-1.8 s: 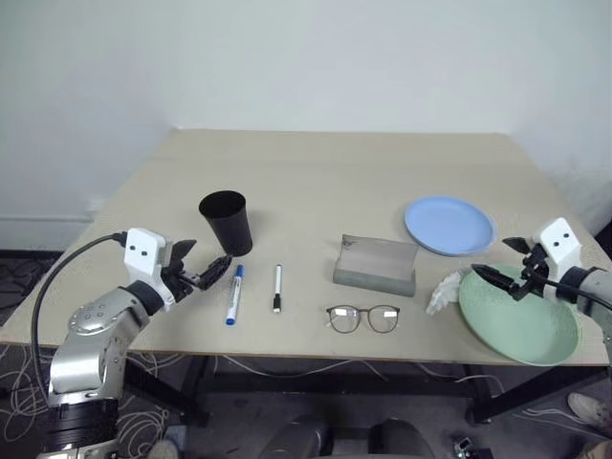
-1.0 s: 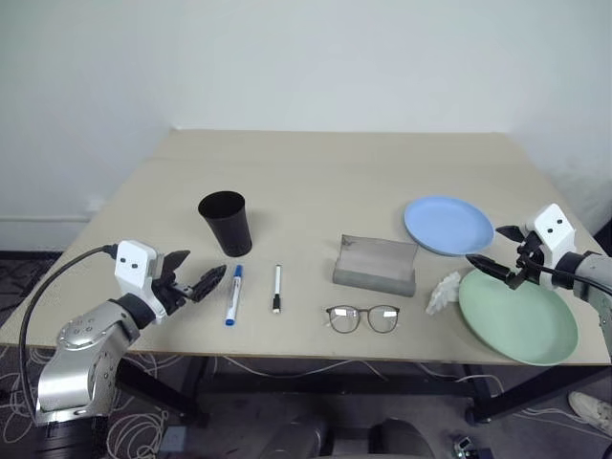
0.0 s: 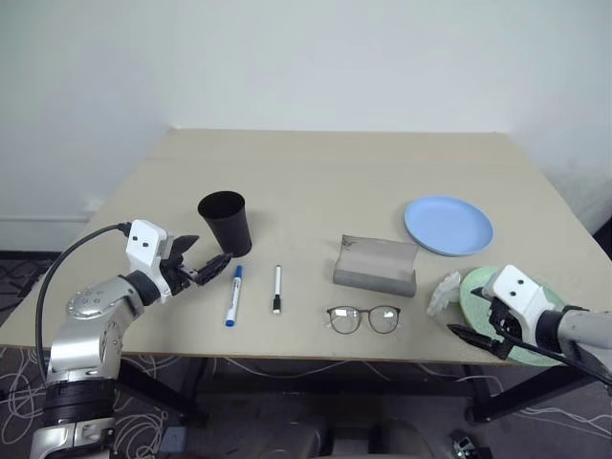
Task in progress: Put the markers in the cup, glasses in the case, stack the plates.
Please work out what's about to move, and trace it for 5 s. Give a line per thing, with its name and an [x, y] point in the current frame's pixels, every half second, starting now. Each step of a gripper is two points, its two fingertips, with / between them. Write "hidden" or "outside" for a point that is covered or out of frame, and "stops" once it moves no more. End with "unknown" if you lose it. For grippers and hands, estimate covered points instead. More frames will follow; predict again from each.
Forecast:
green plate: [518, 315] [515, 292] [521, 276] [529, 266] [511, 236] [472, 214] [446, 208] [423, 210] stops
blue plate: [448, 226] [445, 224] [445, 221] [447, 220] [444, 219] [440, 218] [430, 217] [423, 215] stops
crumpled white tissue: [447, 292] [447, 292] [447, 292] [447, 292] [446, 291] [442, 289] [434, 286] [427, 284] stops
dark-framed eyeglasses: [362, 318] [362, 318] [362, 318] [362, 318] [362, 318] [359, 318] [352, 316] [346, 315] stops
gray glasses case: [376, 266] [376, 266] [376, 266] [376, 266] [376, 266] [372, 265] [363, 263] [356, 262] stops
white marker with black cap: [277, 289] [277, 289] [277, 289] [277, 289] [277, 289] [274, 289] [266, 291] [259, 293] stops
left gripper: [199, 236]/[232, 254] [197, 238]/[231, 255] [193, 240]/[228, 257] [191, 241]/[225, 258] [189, 242]/[224, 259] [185, 241]/[220, 258] [177, 242]/[214, 258] [170, 242]/[208, 257] [182, 233]/[218, 254] [191, 231]/[228, 251] [191, 235]/[228, 254]
right gripper: [471, 292]/[447, 325] [472, 299]/[462, 313] [485, 290]/[481, 296] [497, 278]/[492, 285] [484, 256]/[479, 264] [450, 238]/[446, 245] [428, 232]/[424, 238] [407, 227]/[404, 233] [432, 214]/[424, 229] [435, 257]/[424, 269] [439, 260]/[429, 269]

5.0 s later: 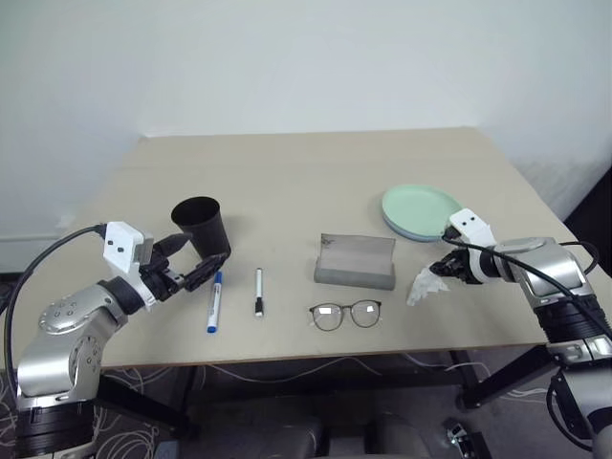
crumpled white tissue: [427, 284] [427, 284] [427, 284] [427, 285] [425, 282] [430, 247] [427, 231] [421, 221] [416, 210] [416, 208] [418, 206]
left gripper: [191, 235]/[228, 254] [188, 237]/[225, 256] [188, 237]/[225, 256] [188, 237]/[226, 256] [188, 237]/[226, 256] [188, 236]/[226, 256] [189, 236]/[227, 254] [189, 235]/[227, 253] [189, 234]/[227, 252] [206, 237]/[240, 258] [284, 247]/[304, 277]
right gripper: [439, 260]/[429, 269] [423, 251]/[415, 254] [427, 258]/[423, 264] [423, 265]/[420, 270] [426, 268]/[424, 272] [430, 228]/[428, 232] [427, 209]/[424, 213] [421, 198]/[417, 201] [418, 188]/[409, 193] [415, 196]/[398, 221] [402, 213]/[390, 248]

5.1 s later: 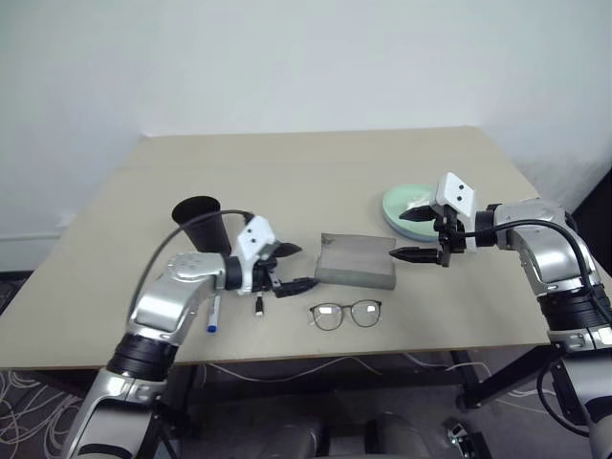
dark-framed eyeglasses: [346, 315] [346, 315] [346, 315] [347, 314] [347, 313] [347, 313] [348, 312] [349, 312] [349, 306] [351, 283] [352, 260]
left gripper: [302, 249]/[319, 281] [329, 265]/[340, 300] [352, 284]/[355, 310] [353, 285]/[355, 314] [353, 286]/[356, 318] [354, 288]/[356, 319] [355, 294]/[356, 315] [355, 300]/[356, 310] [356, 298]/[356, 302] [358, 279]/[358, 283] [359, 259]/[359, 263]

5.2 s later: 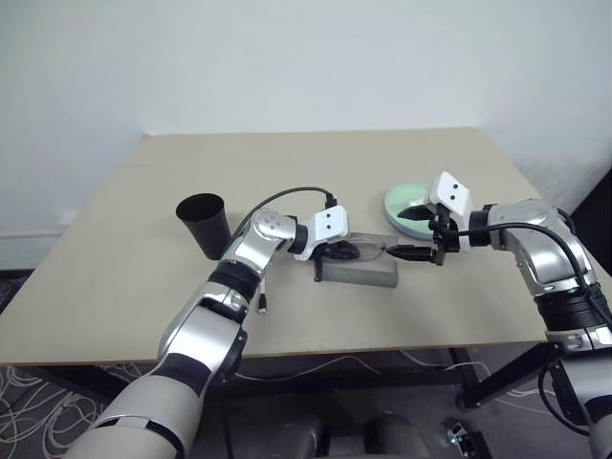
dark-framed eyeglasses: [353, 251] [354, 271] [350, 281] [342, 288] [346, 282] [342, 285] [342, 285] [342, 285] [344, 287] hidden hidden
gray glasses case: [356, 262] [360, 261] [358, 263] [349, 273] [343, 275] [343, 275] [343, 275] [343, 275] [345, 282] [344, 293] [345, 296]
left gripper: [360, 251]/[360, 255] [360, 273]/[360, 277] [354, 281]/[353, 285] [347, 288]/[345, 293] [352, 282]/[351, 286] [350, 264]/[348, 284] [344, 227]/[345, 248] [326, 227]/[328, 230] [331, 248]/[331, 252] [333, 269]/[333, 273] [327, 266]/[327, 270]

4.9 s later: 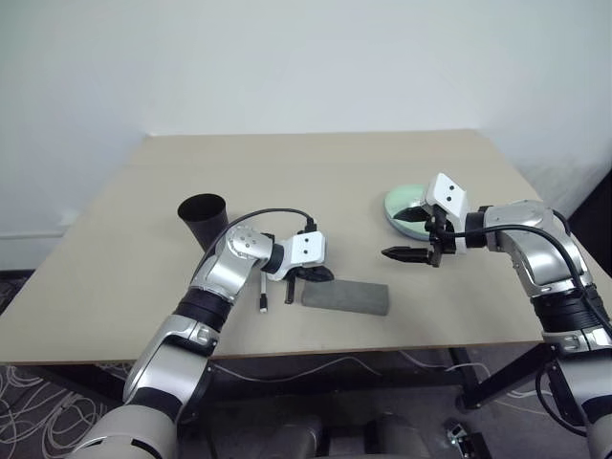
white marker with black cap: [261, 291] hidden hidden hidden hidden hidden hidden [288, 246] [241, 140] hidden hidden
left gripper: [333, 274]/[333, 278] [302, 234]/[306, 236] [261, 246]/[273, 247] [238, 251]/[279, 251] [251, 268]/[286, 265] [255, 277]/[265, 277] [258, 274]/[264, 274] [287, 223]/[293, 224] [237, 106]/[244, 107] [224, 134]/[231, 135] [212, 152]/[219, 153]
right gripper: [393, 216]/[381, 251] [386, 215]/[376, 251] [383, 217]/[373, 252] [379, 216]/[370, 252] [378, 216]/[369, 252] [377, 216]/[368, 252] stops

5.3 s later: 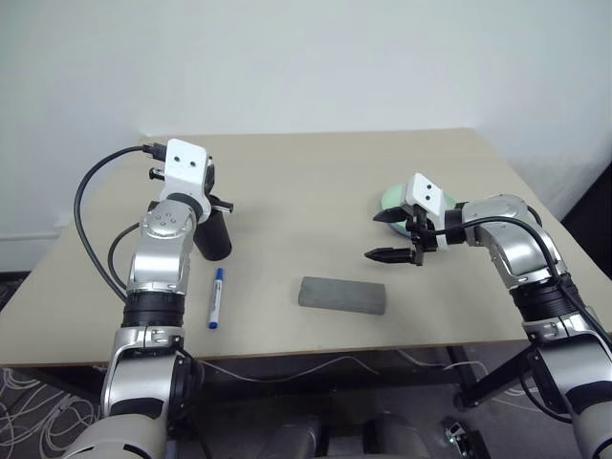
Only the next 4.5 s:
left gripper: [205, 164]/[211, 164] [204, 177]/[211, 177] [188, 180]/[222, 183] [209, 165]/[257, 172] [241, 162]/[288, 178] [245, 205]/[287, 220] [226, 240]/[269, 249] [210, 259]/[254, 263] [198, 269]/[239, 271] [201, 277]/[229, 279]

